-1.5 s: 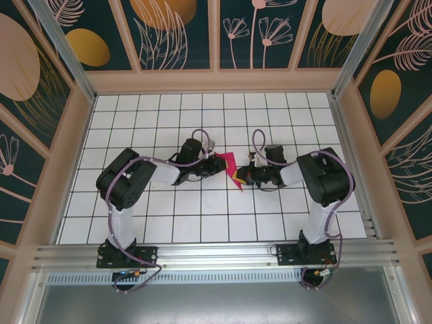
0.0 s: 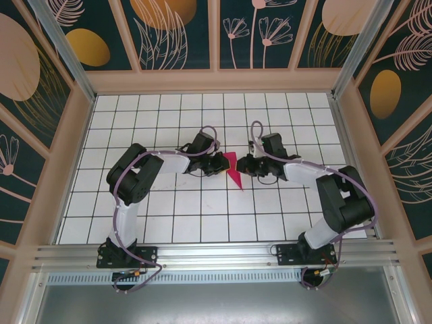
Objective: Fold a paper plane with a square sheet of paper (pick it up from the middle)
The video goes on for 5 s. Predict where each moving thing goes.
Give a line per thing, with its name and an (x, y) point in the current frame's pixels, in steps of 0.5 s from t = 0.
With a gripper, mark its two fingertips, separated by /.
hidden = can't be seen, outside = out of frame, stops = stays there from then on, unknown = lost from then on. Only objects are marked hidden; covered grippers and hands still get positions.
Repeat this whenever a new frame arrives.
robot's left gripper: (227, 168)/(229, 167) (227, 168)/(229, 168) (227, 168)/(228, 168) (227, 169)/(229, 168) (227, 169)/(229, 168) (227, 169)/(229, 168) (227, 168)/(229, 168) (227, 168)/(231, 166) (227, 165)/(230, 164) (213, 153)/(217, 151) (207, 148)/(211, 147)
robot's right gripper: (236, 168)/(238, 168) (231, 179)/(231, 179) (233, 180)/(233, 180) (238, 185)/(238, 185) (241, 189)/(241, 189) (245, 193)/(245, 193) (236, 179)/(236, 179) (236, 181)/(237, 181) (236, 181)/(236, 181) (236, 181)/(236, 181) (234, 176)/(237, 177)

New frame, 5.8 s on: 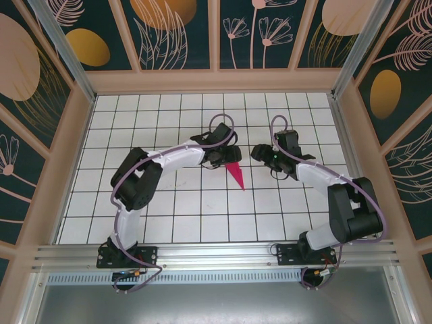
robot's left gripper: (223, 159)/(236, 157) (221, 164)/(231, 163) (224, 162)/(225, 162) (226, 154)/(226, 153) (225, 161)/(225, 161) (223, 165)/(223, 164) stops
robot's right gripper: (254, 153)/(265, 159) (255, 154)/(266, 161) (254, 154)/(265, 161) (245, 150)/(254, 155) (236, 158)/(244, 163) (231, 158)/(239, 162) (229, 160)/(239, 164) (228, 161)/(239, 164) (225, 167)/(235, 171) (224, 174)/(233, 177) (225, 174)/(233, 176)

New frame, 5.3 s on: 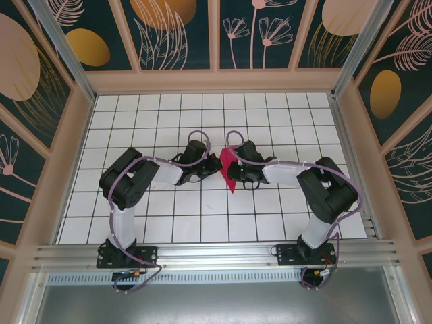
red folded paper: (229, 167) (232, 160) (235, 153) (234, 151) (232, 151) (231, 151) (229, 151) stops
robot's left gripper: (221, 166)/(221, 165) (207, 159)/(214, 154) (181, 151)/(194, 143) (175, 156)/(191, 146) (174, 157)/(191, 147) (174, 157)/(191, 147) (173, 157)/(191, 147) (173, 157)/(191, 147) (168, 146)/(187, 136) (124, 142)/(146, 130) (104, 157)/(127, 146)
robot's right gripper: (230, 174)/(233, 175) (235, 166)/(235, 166) (235, 159)/(236, 159) (232, 158)/(236, 158) (232, 157)/(232, 157) (232, 157)/(232, 157) (229, 159)/(231, 158) (227, 158)/(230, 157) (220, 134)/(236, 134) (277, 118)/(301, 126) (311, 153)/(333, 165)

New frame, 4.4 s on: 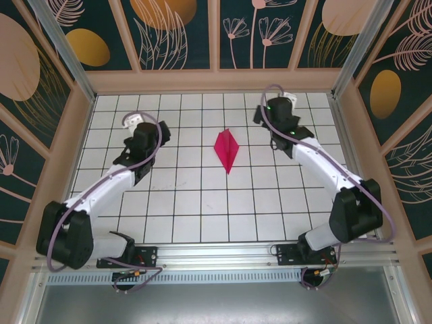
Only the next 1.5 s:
robot's left gripper: (137, 136)/(159, 125) (106, 157)/(129, 145) (111, 153)/(135, 147) (116, 148)/(139, 144)
robot's right gripper: (263, 111)/(287, 118) (311, 151)/(332, 164) (307, 148)/(329, 157) (293, 146)/(316, 151)

